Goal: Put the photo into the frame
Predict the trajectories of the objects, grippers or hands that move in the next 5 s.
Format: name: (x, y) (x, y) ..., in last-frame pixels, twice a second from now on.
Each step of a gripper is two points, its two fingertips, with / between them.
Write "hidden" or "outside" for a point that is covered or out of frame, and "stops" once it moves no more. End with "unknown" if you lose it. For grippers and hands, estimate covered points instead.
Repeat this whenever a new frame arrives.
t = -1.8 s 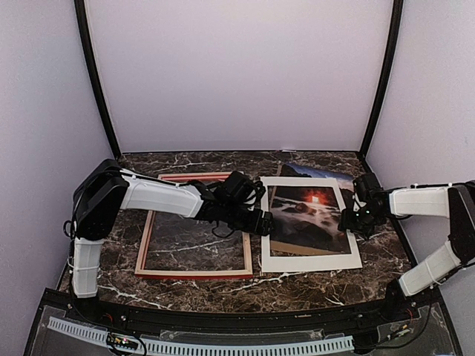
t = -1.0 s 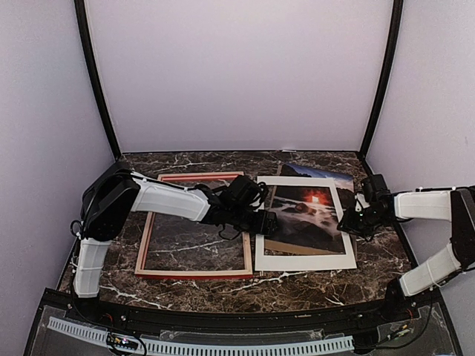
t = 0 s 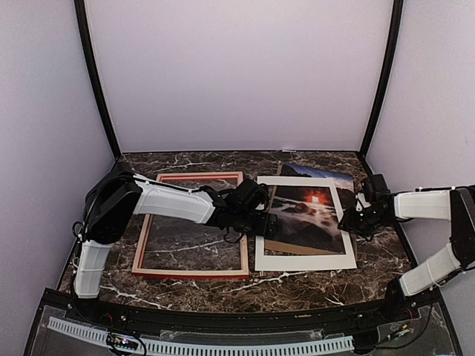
red wooden picture frame: (195, 221) (195, 221) (195, 221) (191, 222) (187, 222) (184, 222) (180, 221) stops
white mat border: (301, 220) (297, 219) (294, 220) (288, 222) (282, 223) (279, 225) (275, 224) (275, 223) (275, 223) (289, 201) (295, 188)
robot's left gripper: (253, 226)/(276, 229) (256, 226)/(278, 229) (258, 228)/(280, 229) (258, 229)/(280, 230) (259, 228)/(280, 229) (261, 228)/(282, 229) (263, 229)/(283, 230) (254, 230)/(276, 233) (245, 230)/(267, 235) (234, 230)/(256, 234) (225, 206)/(244, 205)
robot's right gripper: (339, 226)/(350, 230) (336, 226)/(346, 230) (335, 226)/(342, 230) (330, 226)/(335, 230) (326, 227)/(330, 230) (325, 232)/(328, 235) (321, 229)/(324, 232) (320, 228)/(322, 230) (315, 231)/(317, 233) (321, 198)/(321, 198) (319, 175)/(319, 175)

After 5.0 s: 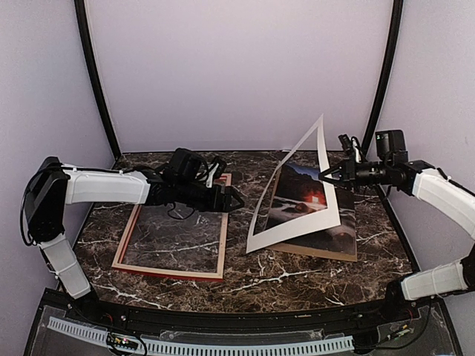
white mat border: (295, 189) (284, 174) (286, 171) (286, 179) (285, 190) (282, 196) (274, 189) (229, 202) (184, 216) (175, 215) (174, 216)
robot's left gripper: (225, 205)/(244, 205) (237, 214)/(252, 209) (247, 211)/(258, 205) (242, 204)/(249, 197) (238, 198)/(241, 193) (237, 196)/(238, 195) (227, 193)/(227, 193) (184, 201)/(184, 201) (143, 206)/(143, 206) (132, 208)/(133, 208) (132, 210)/(132, 210)
robot's right gripper: (319, 177)/(319, 177) (314, 166)/(315, 166) (317, 161)/(317, 161) (317, 166)/(317, 166) (317, 178)/(317, 178) (317, 187)/(317, 187) (313, 202)/(317, 206) (312, 211)/(322, 217) (310, 218)/(321, 224) (308, 221)/(319, 227) (308, 222)/(319, 228)

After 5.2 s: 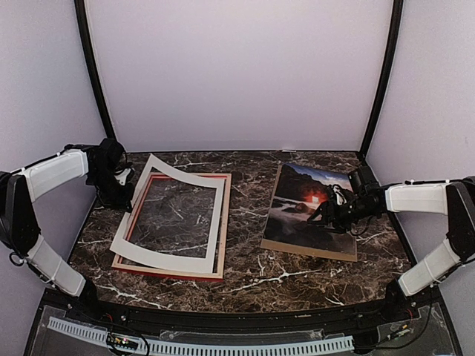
robot's left gripper: (130, 210)/(131, 210) (134, 210)/(135, 210) (133, 213)/(141, 213) (127, 216)/(143, 215) (129, 206)/(147, 206) (189, 194)/(208, 194) (246, 213)/(266, 216) (250, 221)/(270, 224) (254, 221)/(270, 223) (256, 222)/(267, 222) (258, 223)/(265, 224)
robot's right gripper: (308, 222)/(319, 228) (308, 222)/(319, 228) (308, 223)/(319, 229) (309, 223)/(320, 229) (323, 212)/(340, 217) (346, 212)/(366, 219) (343, 225)/(359, 231) (338, 227)/(352, 231) (327, 227)/(339, 231) (332, 221)/(348, 226) (338, 215)/(354, 220)

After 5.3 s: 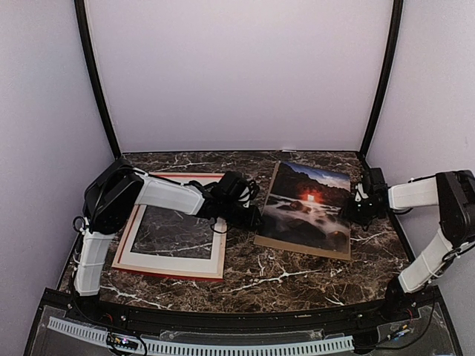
sunset landscape photo: (309, 204) (309, 207) (310, 210) (310, 212) (307, 216) (306, 217) (306, 217) (306, 217) (304, 216) stops
robot's left gripper: (259, 225)/(264, 226) (259, 227)/(262, 227) (259, 231)/(259, 231) (259, 230)/(259, 230) (253, 227)/(253, 227) (238, 227)/(240, 227) (240, 230)/(254, 232) (248, 230)/(264, 234) (249, 232)/(265, 234) (248, 234)/(259, 234) (254, 229)/(261, 228)
robot's right gripper: (338, 214)/(349, 218) (343, 212)/(351, 214) (339, 220)/(352, 223) (339, 222)/(355, 225) (338, 224)/(355, 228) (325, 228)/(341, 232) (332, 228)/(348, 232) (331, 232)/(348, 236) (328, 230)/(343, 235) stops

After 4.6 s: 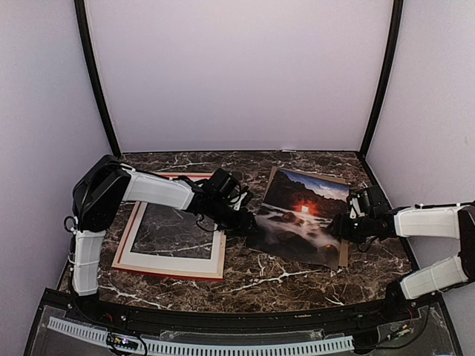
sunset landscape photo: (301, 216) (301, 215) (301, 215) (266, 198) (219, 152) (209, 196) (251, 221) (257, 219) (257, 218) (262, 215) (278, 211)
brown backing board: (304, 213) (304, 213) (304, 213) (292, 216) (286, 217) stops
robot's left gripper: (249, 234)/(259, 234) (256, 228)/(262, 227) (259, 227)/(260, 227) (243, 211)/(243, 211) (181, 148)/(181, 148) (227, 180)/(227, 180) (277, 235)/(277, 236) (283, 241)/(283, 241) (284, 243)/(284, 243) (276, 240)/(285, 246) (183, 194)/(200, 195)
robot's right gripper: (327, 229)/(342, 234) (327, 229)/(341, 234) (326, 229)/(341, 234) (328, 217)/(345, 223) (324, 208)/(341, 214) (319, 207)/(336, 215) (313, 195)/(329, 206) (304, 192)/(318, 205) (290, 205)/(300, 211) (297, 210)/(297, 210) (317, 198)/(317, 198)

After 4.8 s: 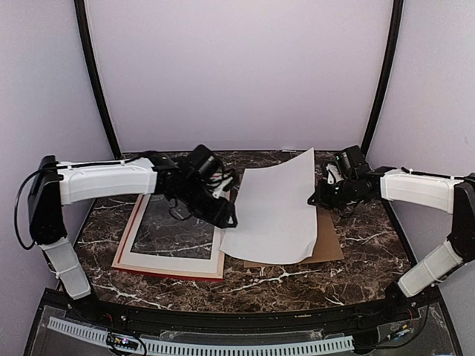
red wooden picture frame: (180, 221) (180, 221) (180, 221) (189, 221) (214, 223) (229, 225) stops
white mat border: (179, 221) (179, 221) (179, 221) (188, 221) (213, 223) (229, 225) stops
sunset landscape photo: (276, 211) (282, 210) (286, 211) (297, 196) (313, 180) (297, 171) (235, 179) (224, 217) (228, 227) stops
brown backing board: (286, 217) (286, 217) (286, 217) (288, 217) (306, 215) (320, 212) stops
robot's left gripper: (220, 218)/(236, 224) (139, 194)/(156, 191) (129, 209)/(145, 204) (139, 213)/(154, 208) (163, 221)/(178, 218) (175, 221)/(192, 220) (136, 193)/(156, 189) (128, 194)/(148, 189) (131, 197)/(151, 193) (133, 198)/(154, 194) (137, 199)/(158, 195)
robot's right gripper: (309, 202)/(309, 202) (317, 197)/(318, 197) (318, 196)/(318, 196) (325, 179)/(325, 179) (334, 152)/(334, 152) (309, 141)/(309, 141) (236, 144)/(236, 144) (265, 214)/(265, 215) (265, 217)/(266, 217) (263, 213)/(263, 214) (263, 212)/(264, 212)

